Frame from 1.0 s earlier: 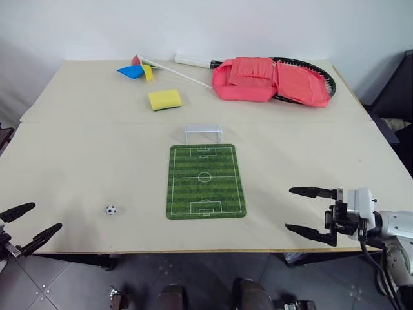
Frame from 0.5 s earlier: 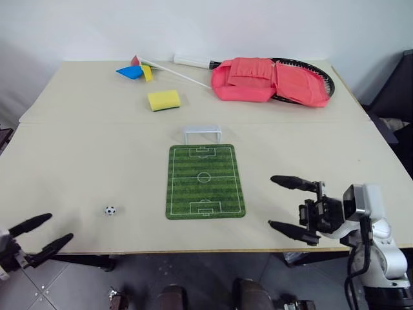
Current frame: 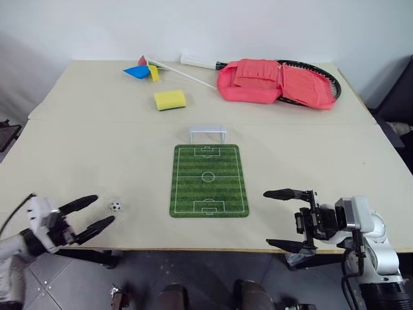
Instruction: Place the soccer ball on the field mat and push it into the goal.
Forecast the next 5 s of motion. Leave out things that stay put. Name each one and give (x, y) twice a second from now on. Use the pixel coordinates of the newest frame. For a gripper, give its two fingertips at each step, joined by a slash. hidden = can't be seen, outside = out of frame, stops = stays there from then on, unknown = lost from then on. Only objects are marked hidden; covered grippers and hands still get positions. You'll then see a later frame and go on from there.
small soccer ball: (116, 207) (116, 208) (165, 185) (209, 200) (211, 202) (213, 203) (212, 203) (214, 202) (214, 202) (213, 172) (211, 142)
left gripper: (98, 196)/(115, 218) (122, 201)/(128, 209) (172, 179)/(175, 189) (216, 195)/(218, 206) (220, 196)/(221, 211) (224, 197)/(225, 216) (183, 190)/(185, 210) (199, 224)/(201, 229) (225, 214)/(226, 218) (207, 183)/(209, 187) (170, 158)/(172, 162)
right gripper: (263, 194)/(266, 240) (264, 198)/(266, 243) (288, 192)/(285, 234) (303, 195)/(299, 235) (301, 199)/(296, 239) (299, 204)/(293, 243) (302, 191)/(294, 229) (301, 189)/(295, 227) (305, 194)/(296, 229) (312, 176)/(294, 203) (312, 160)/(288, 181)

